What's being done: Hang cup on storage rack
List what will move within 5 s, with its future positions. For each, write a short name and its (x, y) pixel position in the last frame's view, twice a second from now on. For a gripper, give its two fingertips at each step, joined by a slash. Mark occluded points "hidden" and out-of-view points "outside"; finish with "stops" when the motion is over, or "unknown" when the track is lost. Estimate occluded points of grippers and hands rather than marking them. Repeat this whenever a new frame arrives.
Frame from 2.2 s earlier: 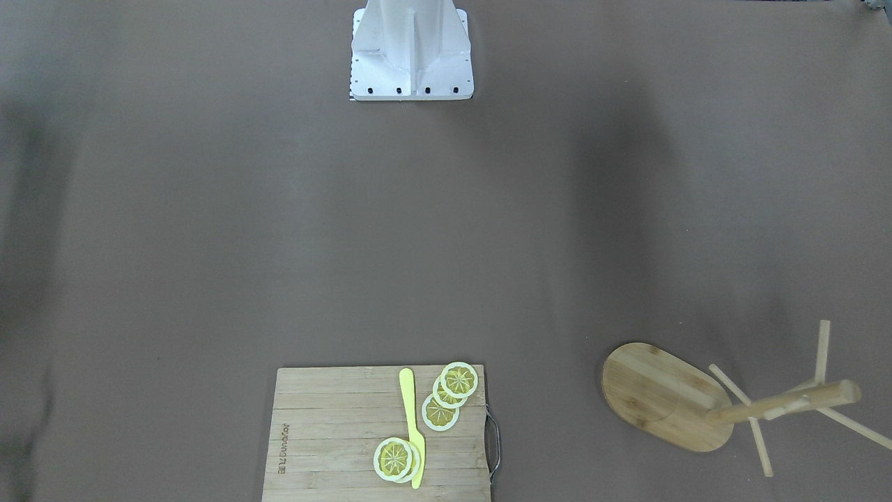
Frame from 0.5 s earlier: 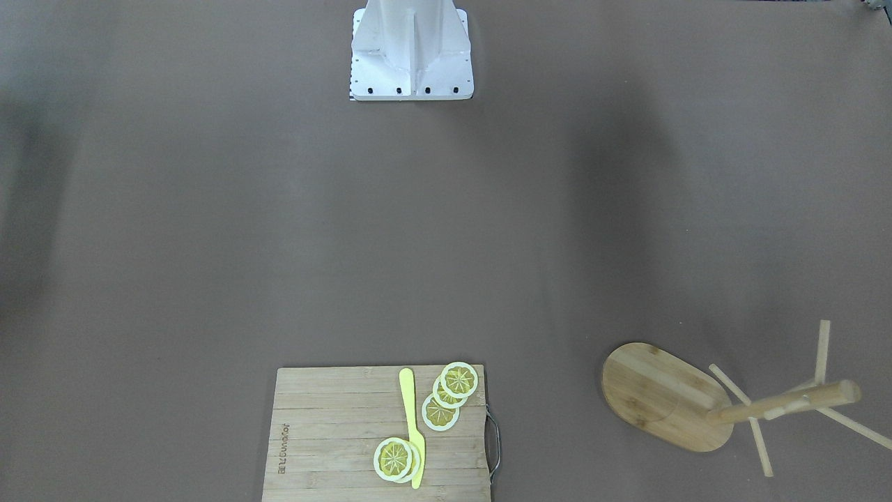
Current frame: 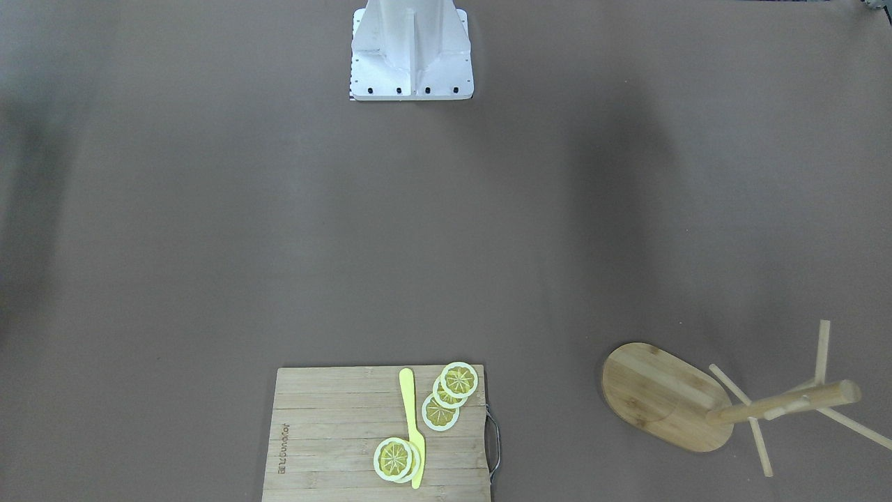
blue mug: hidden hidden hidden hidden hidden hidden hidden hidden (275, 250) (354, 225) (433, 199)
robot's right gripper: outside outside outside outside outside outside outside (24, 303)/(21, 303) (260, 249)/(258, 249) (384, 206)/(382, 206) (412, 194)/(410, 193)

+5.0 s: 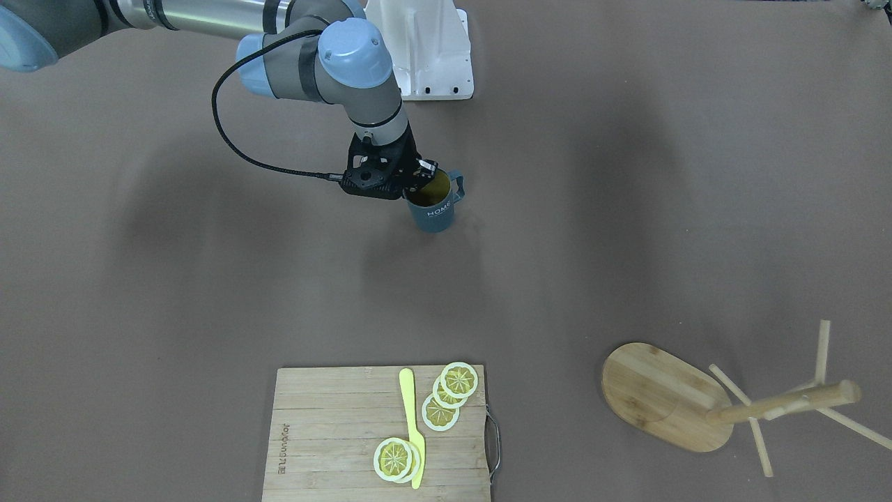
robot's left gripper: outside outside outside/(885, 158) (834, 206)/(781, 177) (605, 223)/(564, 185) (516, 195)/(487, 160) (481, 185)/(458, 154) (466, 190)/(445, 161) (471, 200)/(448, 173) (471, 203)/(448, 175) (460, 196)/(439, 168)
robot's right gripper: (412, 194)/(410, 193) (424, 191)/(399, 188) (384, 206)/(334, 200) (221, 256)/(166, 250) (2, 276)/outside outside outside outside outside stops

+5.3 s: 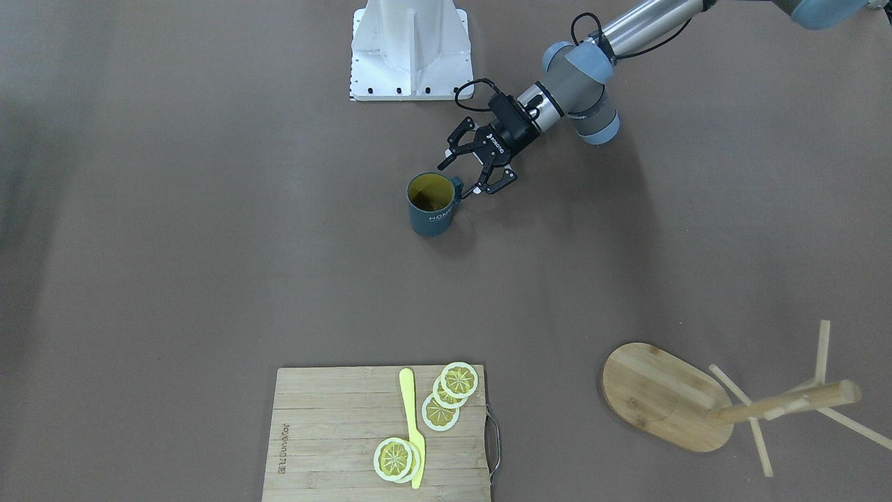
blue mug: (433, 204) (433, 201) (437, 202) (478, 238) (519, 274) (582, 327) (647, 381) (694, 415) (724, 429) (751, 441) (751, 430)
robot's left gripper: (460, 195)/(440, 168) (454, 192)/(442, 176) (447, 183)/(441, 175) (470, 207)/(462, 199) (519, 246)/(511, 237) (578, 285)/(573, 279) (634, 345)/(636, 344) (692, 378)/(702, 382) (720, 391)/(734, 396) (753, 405)/(770, 412) (760, 389)/(777, 396)

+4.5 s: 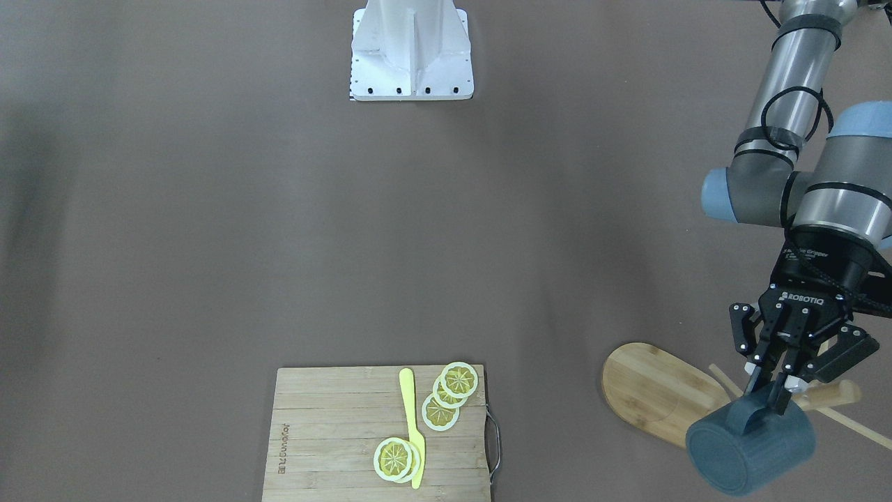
blue mug: (751, 442) (751, 431) (751, 419) (753, 411) (758, 408) (760, 411) (764, 416) (768, 421) stops
robot's left gripper: (752, 405)/(769, 411) (760, 391)/(777, 398) (762, 380)/(778, 387) (759, 376)/(775, 383) (762, 376)/(779, 383) (772, 370)/(788, 376) (758, 347)/(817, 368) (753, 299)/(824, 318) (820, 287)/(872, 291) outside outside

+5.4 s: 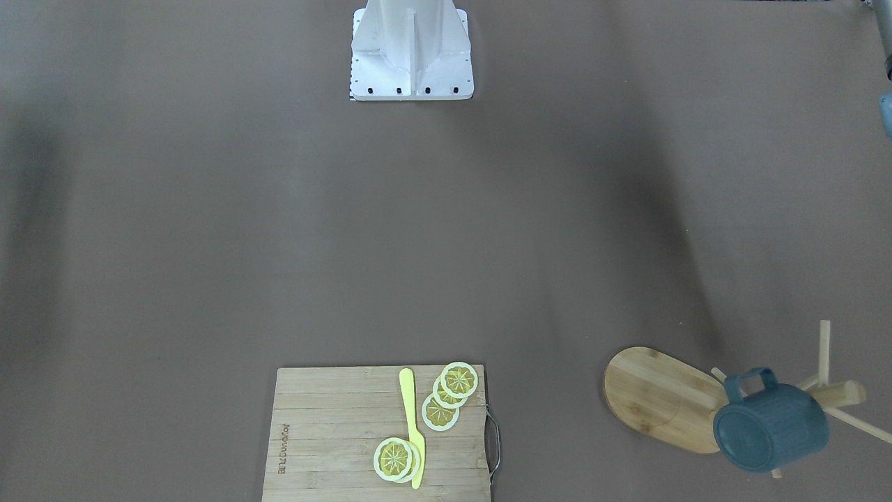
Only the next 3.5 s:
robot's left gripper: outside outside outside/(865, 192) outside/(854, 158) outside/(869, 139) outside/(872, 141) outside/(858, 145) outside/(861, 148)

